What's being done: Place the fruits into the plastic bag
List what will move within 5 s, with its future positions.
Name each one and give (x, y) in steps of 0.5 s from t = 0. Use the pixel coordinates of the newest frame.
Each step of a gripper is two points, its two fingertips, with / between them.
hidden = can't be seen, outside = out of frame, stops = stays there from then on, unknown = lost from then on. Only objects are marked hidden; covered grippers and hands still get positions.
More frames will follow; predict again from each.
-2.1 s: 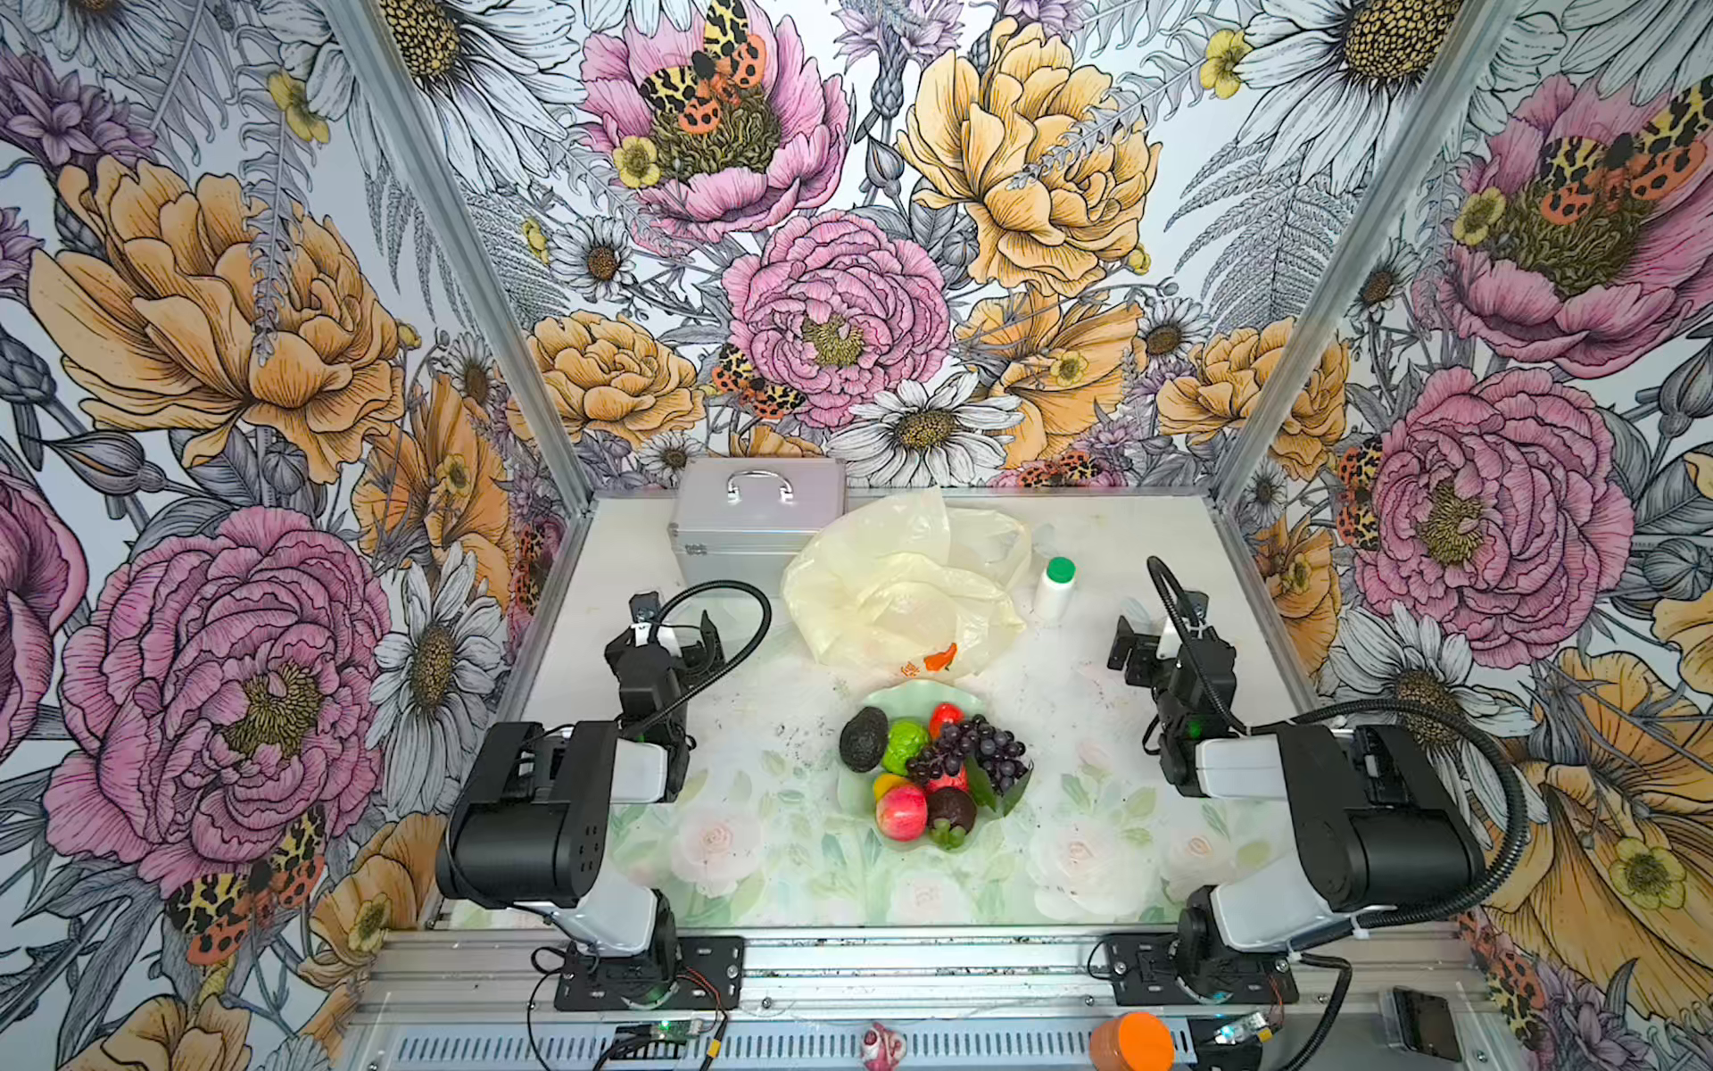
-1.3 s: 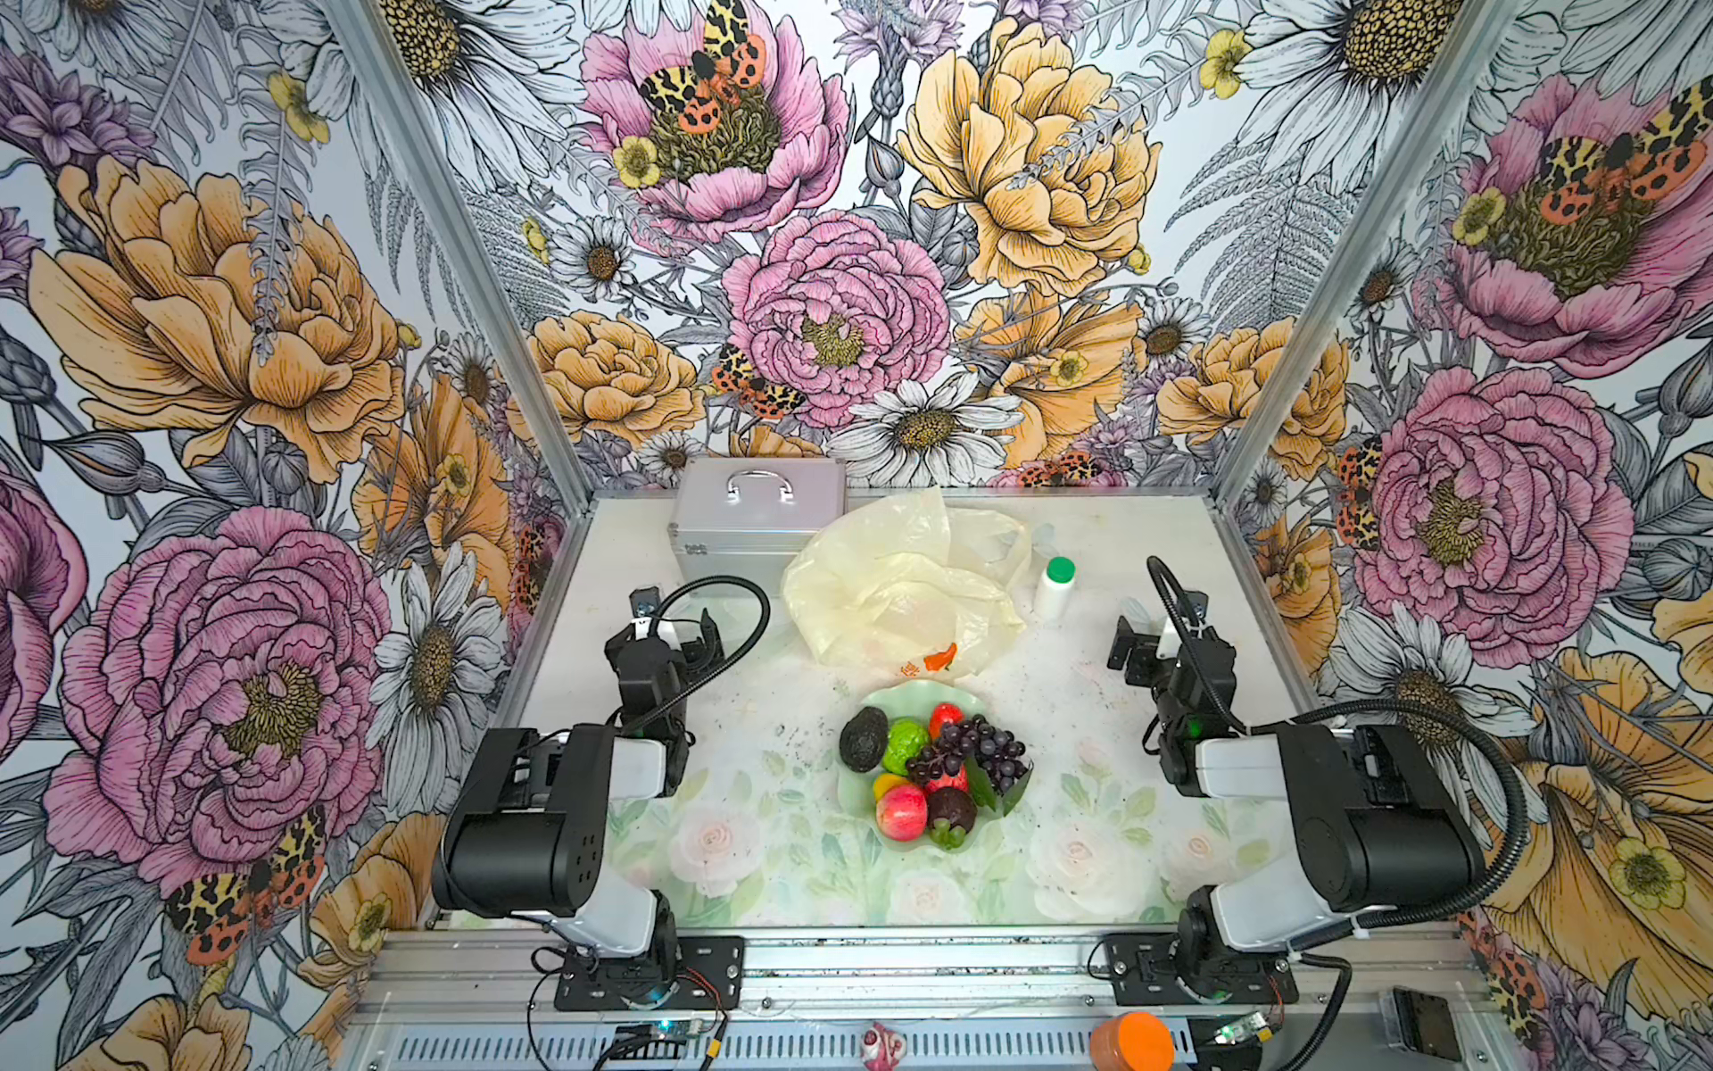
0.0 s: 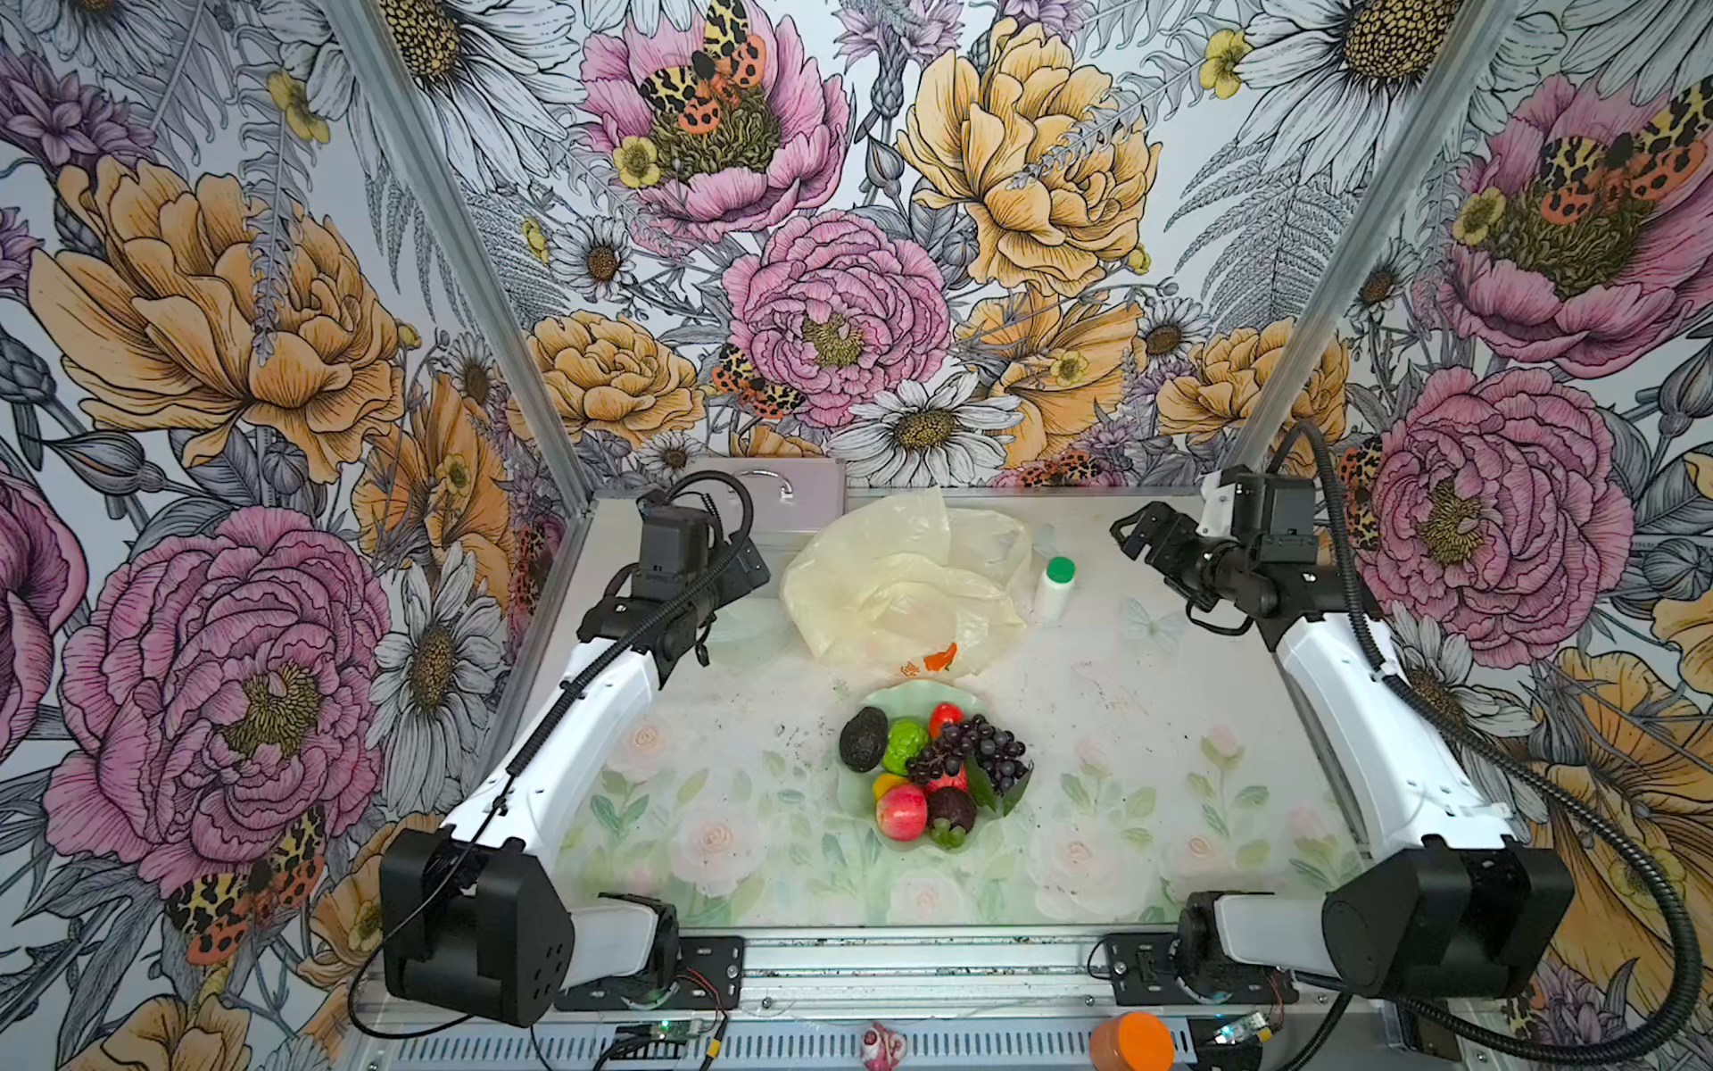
robot's left gripper: (690, 581)/(752, 549) (776, 615)/(837, 582) (859, 614)/(922, 586) (923, 614)/(983, 596) (953, 634)/(996, 628) (971, 638)/(972, 638) (969, 633)/(970, 633) (941, 596)/(942, 596) (906, 586)/(907, 586) (889, 581)/(890, 582) (879, 587)/(880, 587)
robot's right gripper: (1113, 528)/(1161, 565) (1069, 553)/(1112, 589) (1066, 560)/(1109, 593) (1070, 595)/(1113, 627) (1087, 602)/(1130, 635) (1092, 610)/(1134, 643) (1094, 617)/(1136, 650) (1094, 604)/(1136, 638) (1094, 587)/(1136, 619) (1094, 561)/(1136, 592) (1059, 537)/(1102, 563)

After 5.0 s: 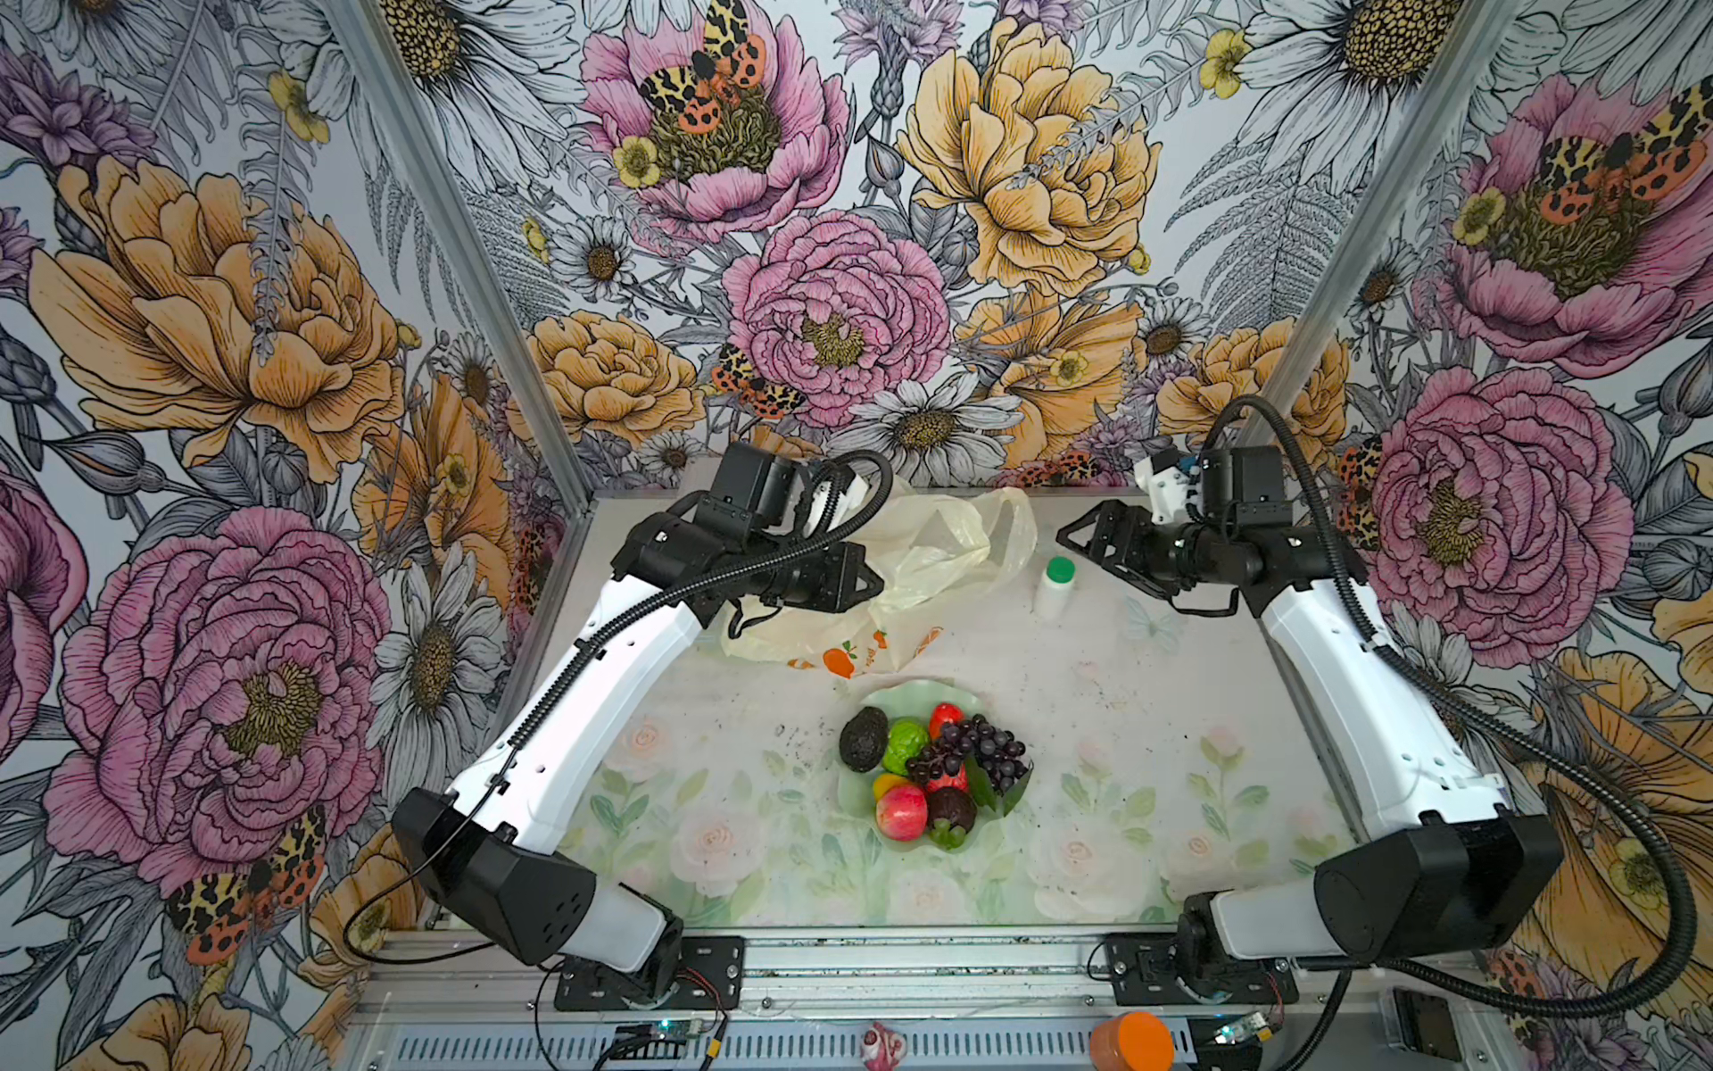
pale yellow plastic bag: (875, 584) (878, 605) (881, 608) (887, 602) (894, 597) (923, 563) (916, 569) (913, 573) (916, 543) (925, 401) (941, 346)
robot's left gripper: (879, 587)/(880, 587) (881, 597)/(882, 597) (880, 604)/(881, 604) (876, 612)/(876, 612) (840, 609)/(873, 613) (776, 556)/(830, 543) (821, 537)/(898, 551) (814, 523)/(880, 542) (828, 528)/(829, 528) (814, 313)/(816, 313) (794, 508)/(795, 508)
robot's right gripper: (1059, 537)/(1102, 563) (1027, 528)/(1072, 550) (996, 539)/(1038, 557) (996, 545)/(1021, 555) (1023, 540)/(1024, 540) (1027, 502)/(1029, 502) (995, 500)/(996, 500) (993, 499)/(994, 499) (1007, 496)/(1008, 496) (1083, 217)/(1085, 217) (1020, 557)/(1021, 557)

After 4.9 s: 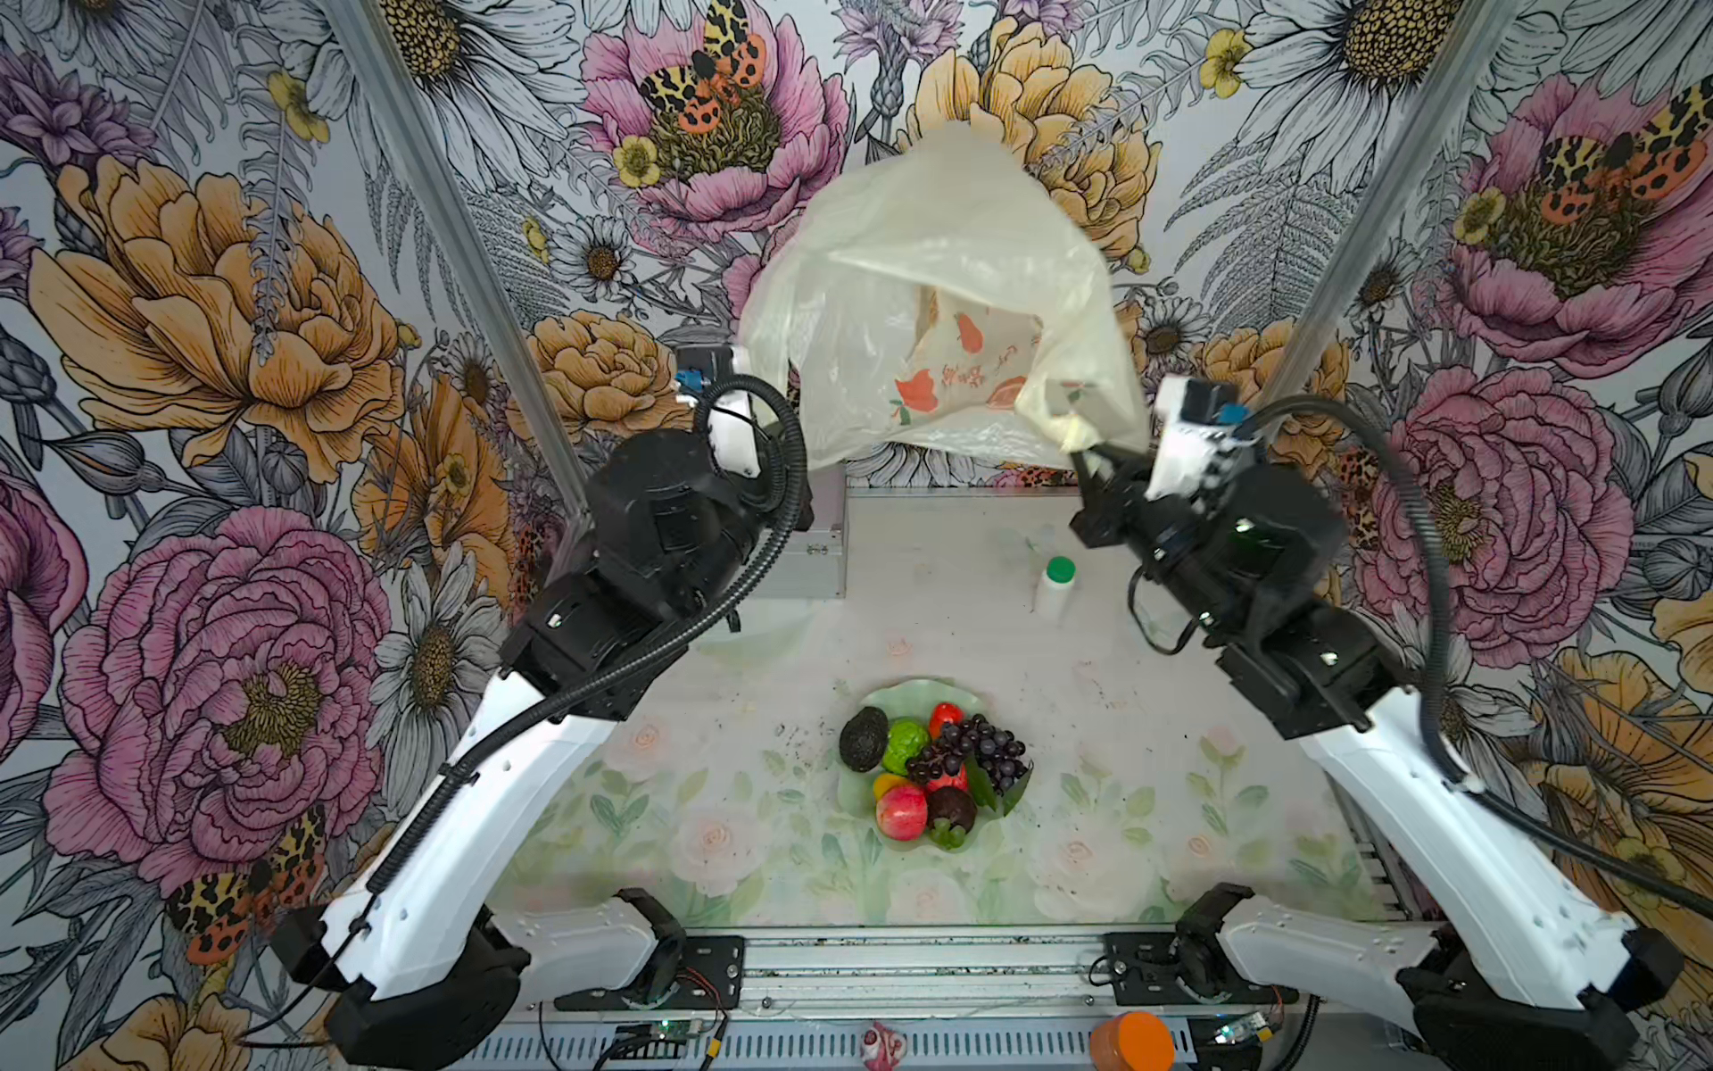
pale yellow plastic bag: (942, 311) (935, 486) (968, 464) (1000, 383) (952, 536) (917, 503) (926, 396) (939, 500) (884, 568) (759, 550) (737, 587)
robot's left gripper: (795, 423)/(797, 423) (788, 549)/(789, 549) (803, 477)/(804, 476) (863, 416)/(865, 416) (821, 547)/(822, 547) (784, 491)/(785, 491) (806, 364)/(808, 365) (821, 633)/(823, 633) (740, 534)/(741, 534) (575, 505)/(576, 504) (656, 621)/(657, 621)
robot's right gripper: (1065, 442)/(1067, 442) (1041, 502)/(1043, 502) (1022, 456)/(1023, 456) (1172, 397)/(1173, 397) (1061, 528)/(1062, 529) (1039, 460)/(1040, 460) (1142, 353)/(1144, 353) (1045, 600)/(1047, 600) (1037, 443)/(1039, 443) (944, 351)/(945, 351) (883, 498)/(885, 498)

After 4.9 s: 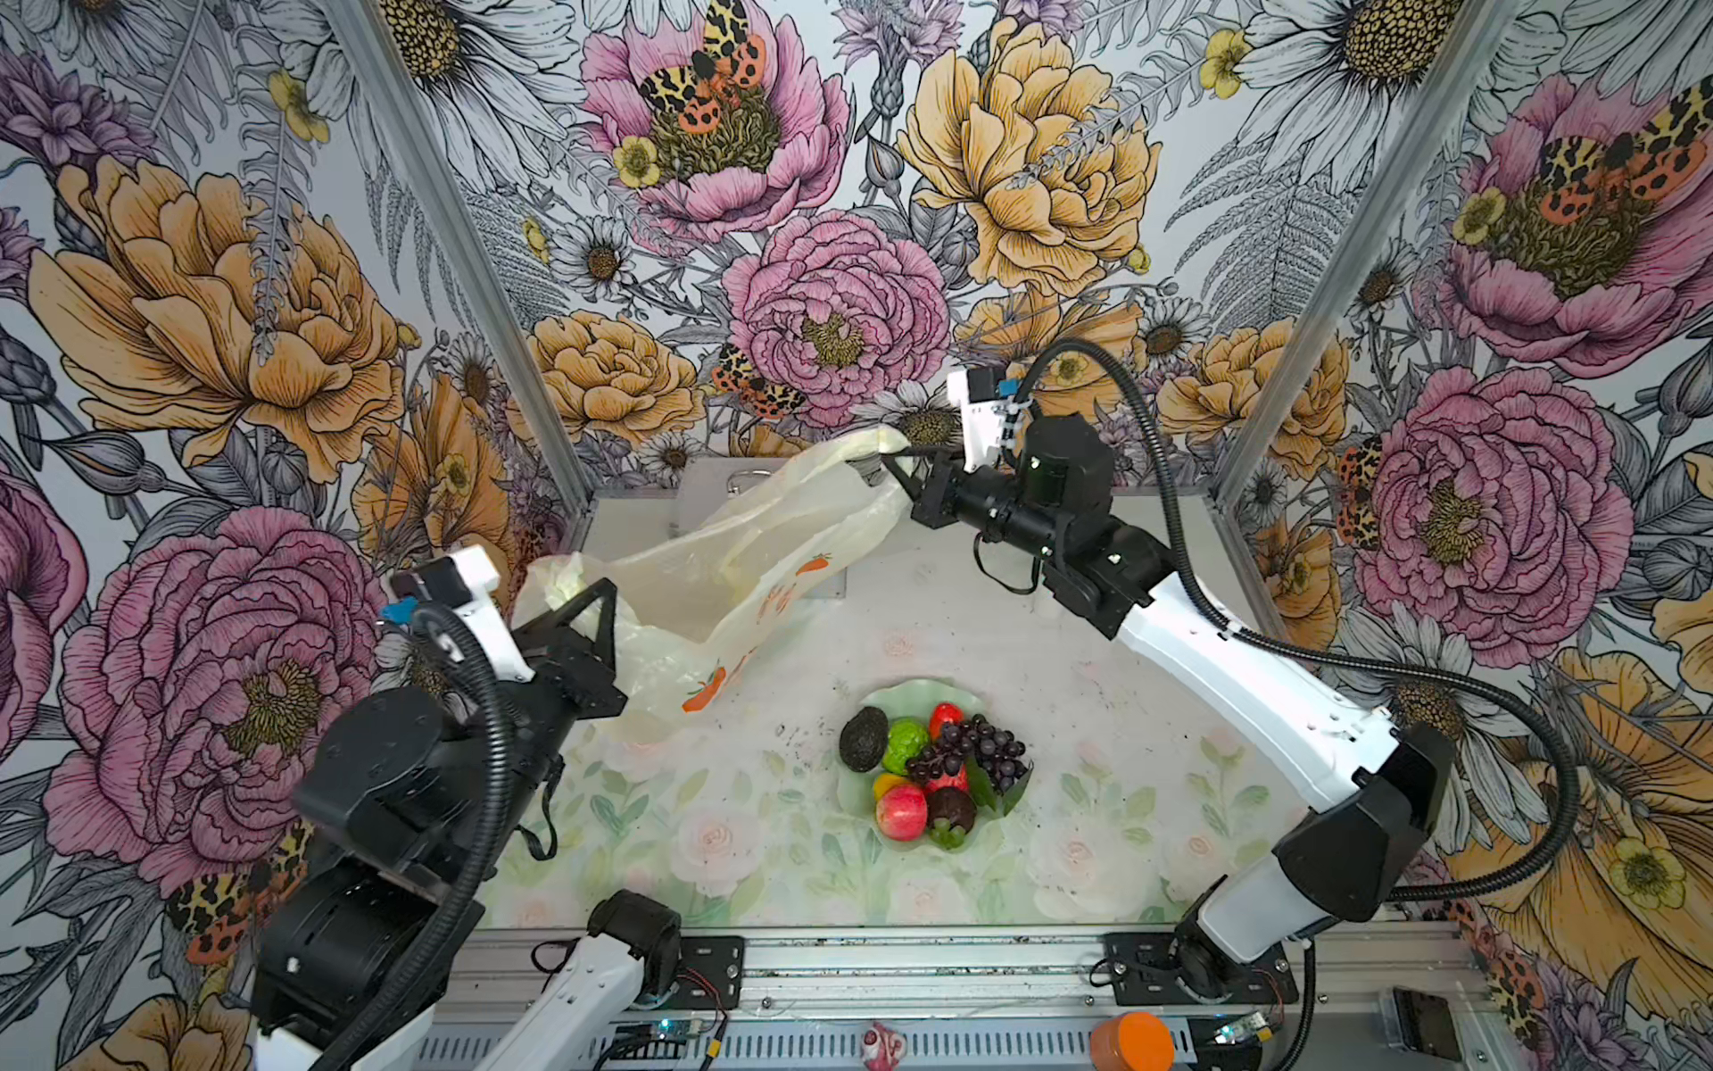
pale yellow plastic bag: (728, 576) (774, 635) (776, 637) (778, 641) (778, 645) (777, 648) stops
robot's left gripper: (612, 583)/(613, 583) (718, 713)/(719, 712) (766, 708)/(767, 708) (789, 689)/(790, 688) (795, 678)/(796, 677) (790, 673)/(791, 673) (781, 667)/(782, 666) stops
robot's right gripper: (887, 452)/(888, 451) (905, 562)/(906, 562) (916, 562)/(939, 568) (978, 540)/(1009, 550) (1033, 527)/(1061, 539) (1002, 581)/(1026, 594) (943, 639)/(971, 650) (893, 707)/(924, 705) (866, 753)/(905, 746) (852, 738)/(896, 730) (847, 735)/(893, 724)

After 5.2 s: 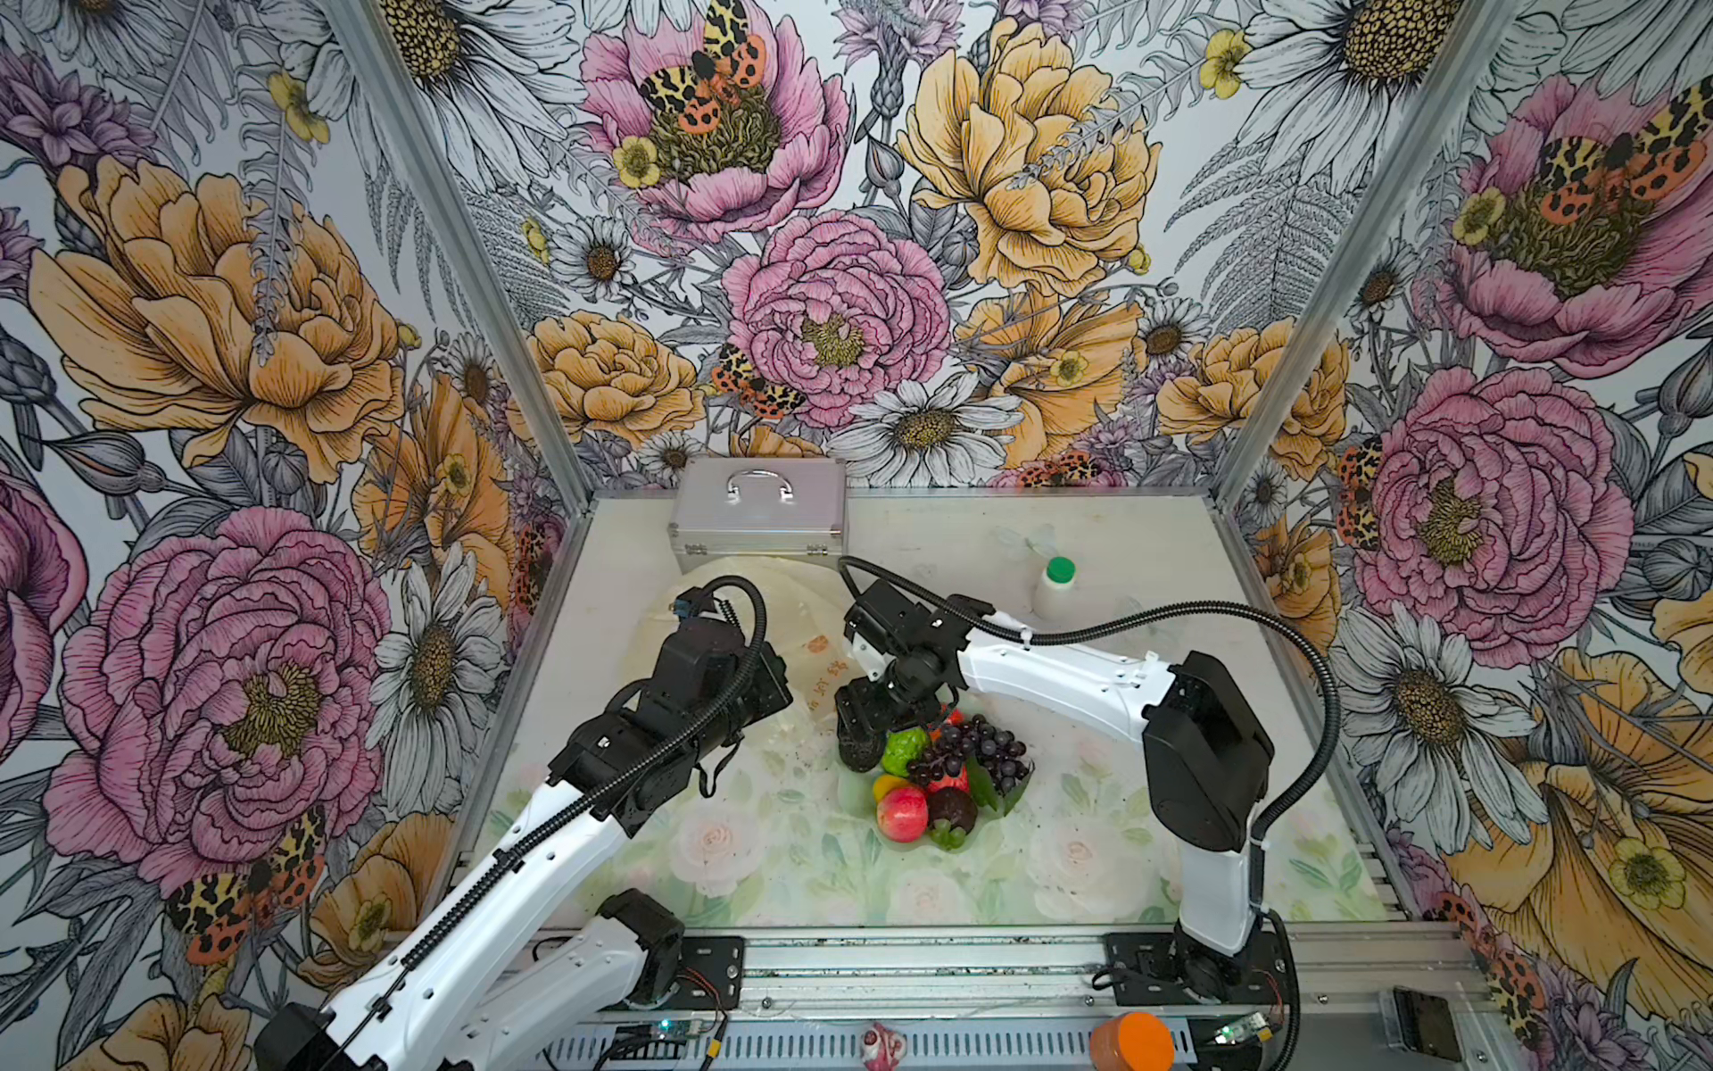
dark avocado: (862, 739) (864, 743) (870, 747) (883, 715) (883, 681) (862, 656) (831, 661) (801, 667) (782, 663) (771, 661) hidden
robot's right gripper: (841, 739)/(888, 725) (840, 744)/(883, 727) (856, 739)/(883, 728) (867, 700)/(894, 694) (882, 658)/(907, 659) (851, 637)/(875, 642) (821, 641)/(845, 647) (787, 662)/(809, 667) (764, 682)/(787, 686) (746, 667)/(780, 675) (787, 643)/(828, 649)

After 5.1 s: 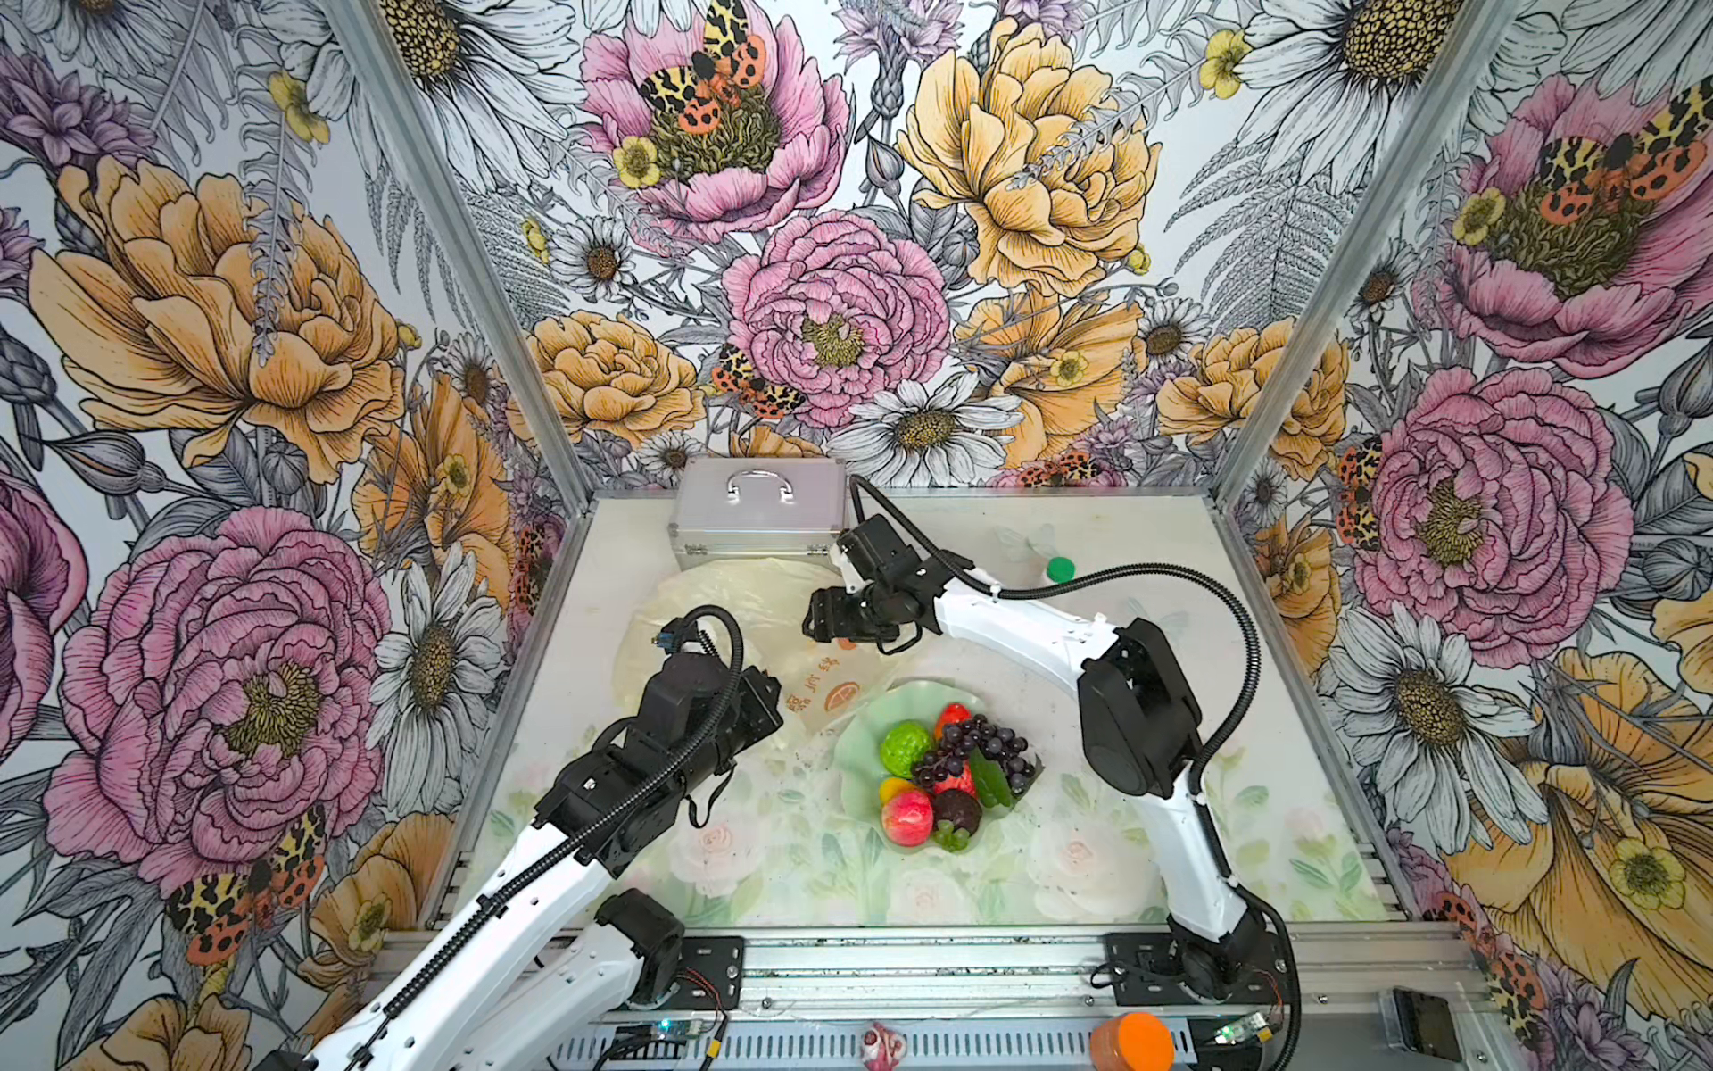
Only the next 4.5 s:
robot's left gripper: (775, 684)/(776, 684) (773, 698)/(774, 697) (776, 704)/(777, 704) (779, 730)/(780, 730) (775, 733)/(776, 732) stops
robot's right gripper: (802, 630)/(845, 630) (828, 595)/(874, 576) (874, 525)/(923, 518) (903, 718)/(958, 716) (882, 814)/(940, 798) (882, 812)/(937, 794) stops

